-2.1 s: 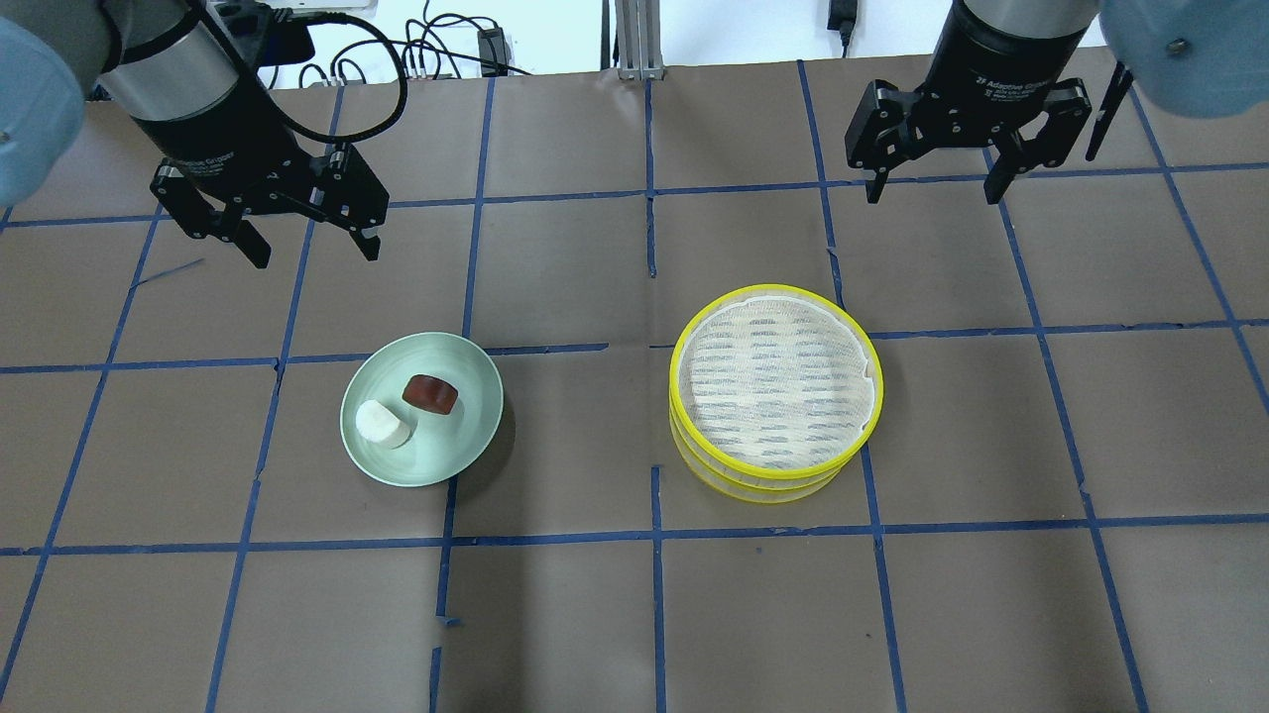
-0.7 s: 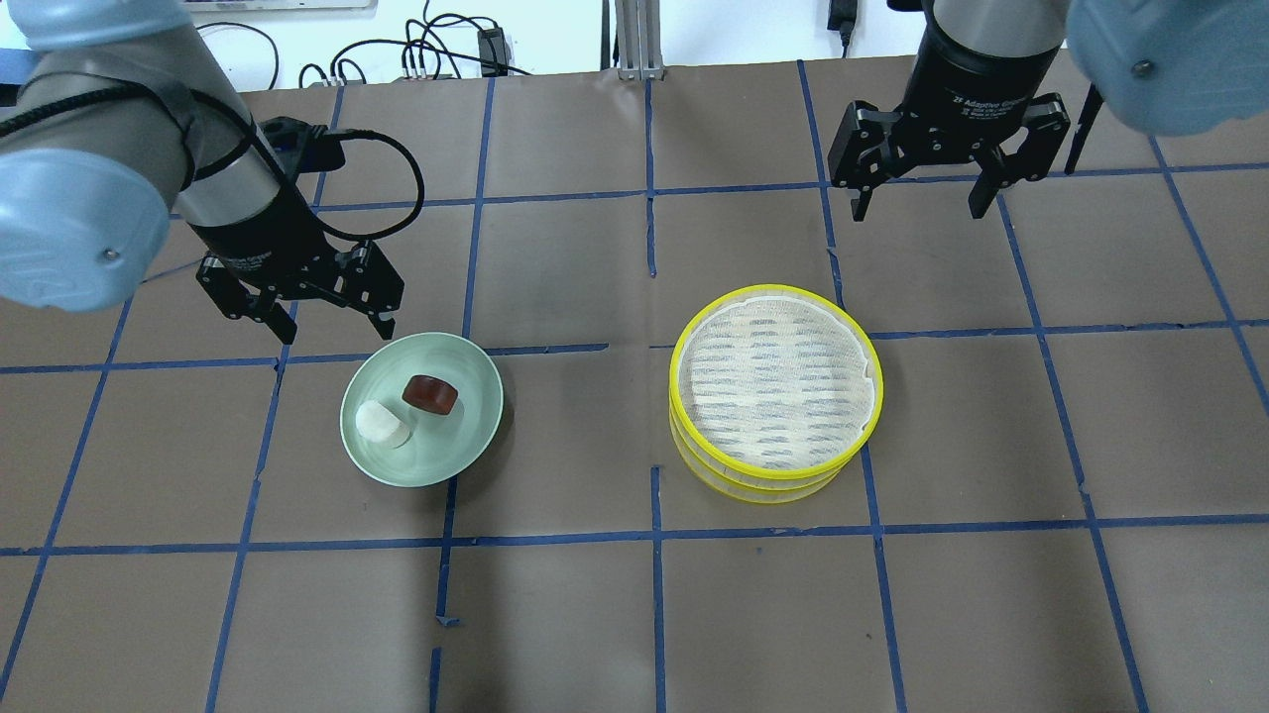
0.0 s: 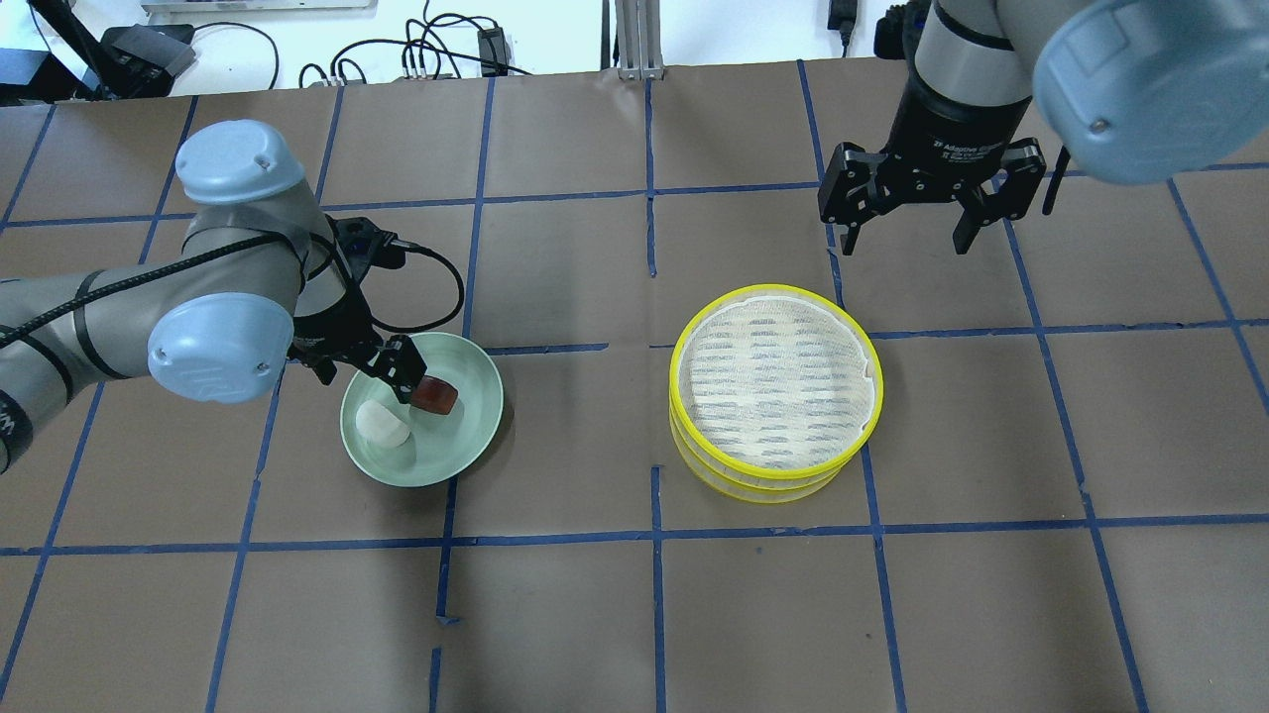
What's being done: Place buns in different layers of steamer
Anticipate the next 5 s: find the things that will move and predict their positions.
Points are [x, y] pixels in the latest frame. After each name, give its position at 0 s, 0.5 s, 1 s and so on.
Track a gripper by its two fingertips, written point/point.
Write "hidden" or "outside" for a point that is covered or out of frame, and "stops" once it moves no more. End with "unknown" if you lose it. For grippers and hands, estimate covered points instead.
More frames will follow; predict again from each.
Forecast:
white bun: [383, 424] [383, 424] [383, 424] [383, 424] [383, 420] [384, 409] [417, 387] [529, 383] [646, 385] [763, 387] [821, 355]
yellow-rimmed steamer layer: [775, 386] [775, 386] [776, 386] [778, 386] [788, 373] [815, 336] [895, 306] [952, 309] [987, 316] [1021, 323] [984, 313]
robot's left gripper: [336, 381]/[406, 398] [355, 390]/[414, 421] [360, 402]/[417, 434] [366, 409]/[419, 440] [374, 415]/[414, 437] [381, 409]/[392, 415] [413, 375]/[419, 377] [558, 356]/[564, 356] [695, 373]/[700, 371] [750, 364]/[763, 358] [663, 340]/[738, 329]
robot's right gripper: [849, 247]/[952, 247] [817, 301]/[905, 298] [844, 332]/[920, 331] [848, 360]/[911, 358] [871, 363]/[879, 363] [882, 349]/[890, 349] [1002, 301]/[1011, 301] [1117, 308]/[1126, 308] [1126, 312]/[1135, 312] [1130, 313]/[1138, 313] [1109, 304]/[1117, 304]

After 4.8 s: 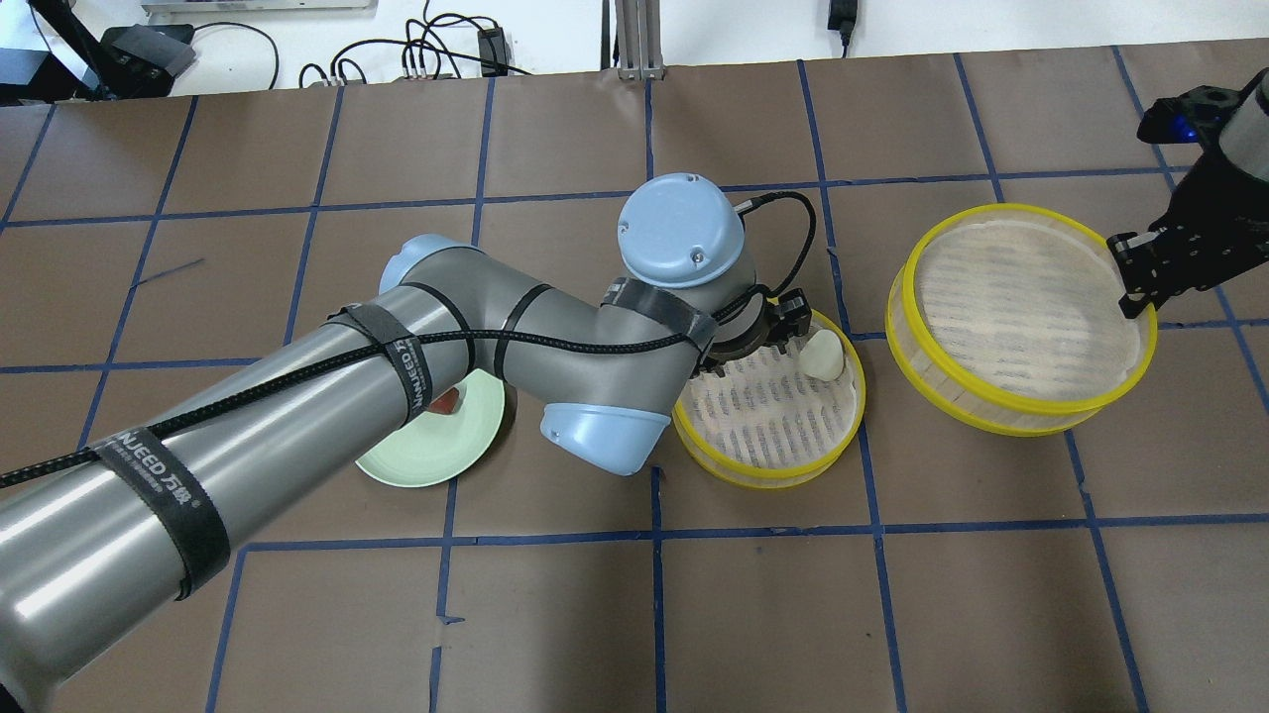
brown bun: [430, 394] [430, 394] [430, 394] [430, 394] [430, 394] [427, 392] [410, 352] [463, 319] [507, 310] [544, 305] [681, 296]
yellow-rimmed steamer layer: [1021, 319] [926, 312] [771, 329] [771, 341] [771, 352] [773, 366] [773, 373] [779, 376] stops
robot's left gripper: [725, 366]/[774, 347] [565, 313]/[641, 317] [429, 343]/[500, 356] [405, 380]/[474, 392] [409, 393]/[474, 405] [415, 393]/[442, 397] [402, 352]/[409, 352] [459, 321]/[467, 321] [502, 312]/[510, 311] [543, 304]/[550, 302] [676, 290]/[684, 286]
robot's right gripper: [1129, 310]/[1137, 310] [1022, 296]/[1030, 296] [871, 320]/[879, 320] [859, 336]/[866, 336] [869, 339]/[877, 339] [870, 353]/[878, 352] [871, 361]/[879, 361] [877, 365]/[885, 364] [870, 367]/[894, 364] [873, 312]/[959, 301] [965, 196]/[1071, 193]

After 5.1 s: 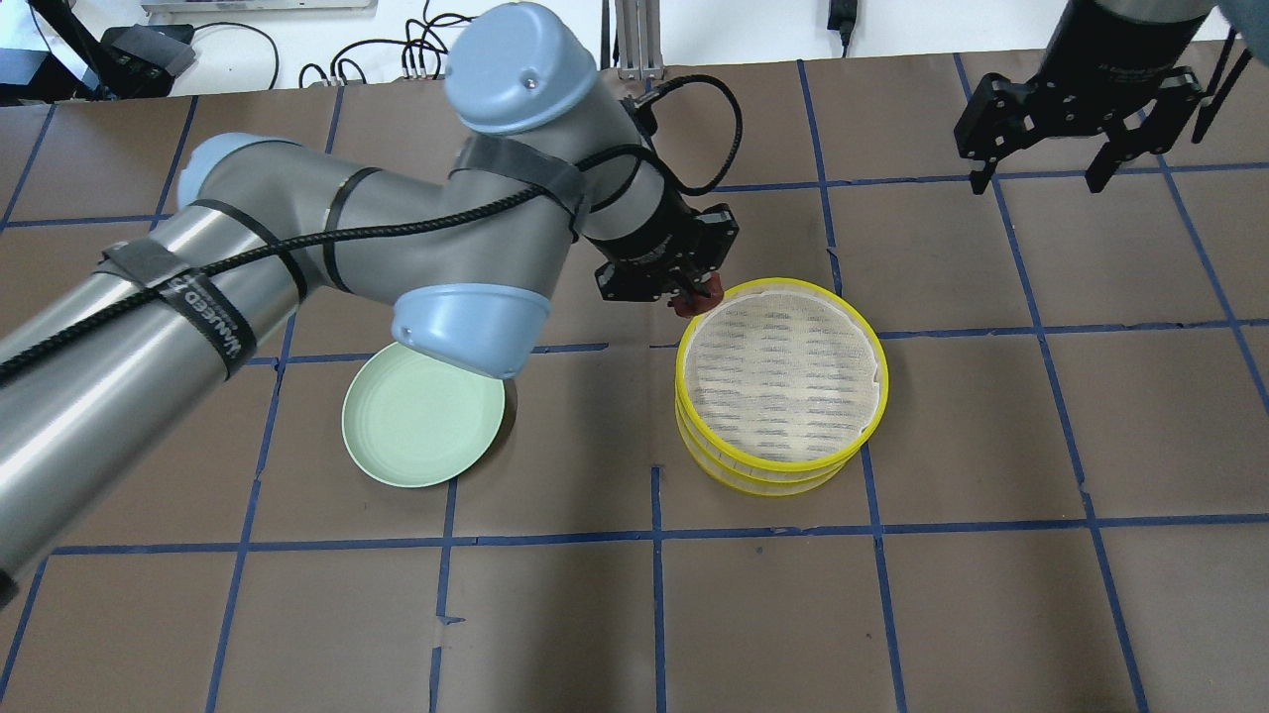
brown bun: [696, 295] [774, 331] [793, 333] stops
robot's left gripper: [691, 294]/[699, 290] [771, 332]/[780, 327] [731, 350]/[799, 319] [676, 342]/[758, 322] [481, 274]/[567, 269] [301, 274]/[402, 259] [274, 282]/[379, 264] [277, 288]/[382, 272] [265, 310]/[371, 299] [252, 311]/[359, 303] [252, 311]/[359, 302]
robot's right gripper: [975, 189]/[1083, 187] [1012, 172]/[1121, 175] [1012, 178]/[1121, 181] [1006, 176]/[1116, 179] [925, 162]/[1032, 170] [882, 161]/[987, 171] [883, 167]/[988, 176] stops

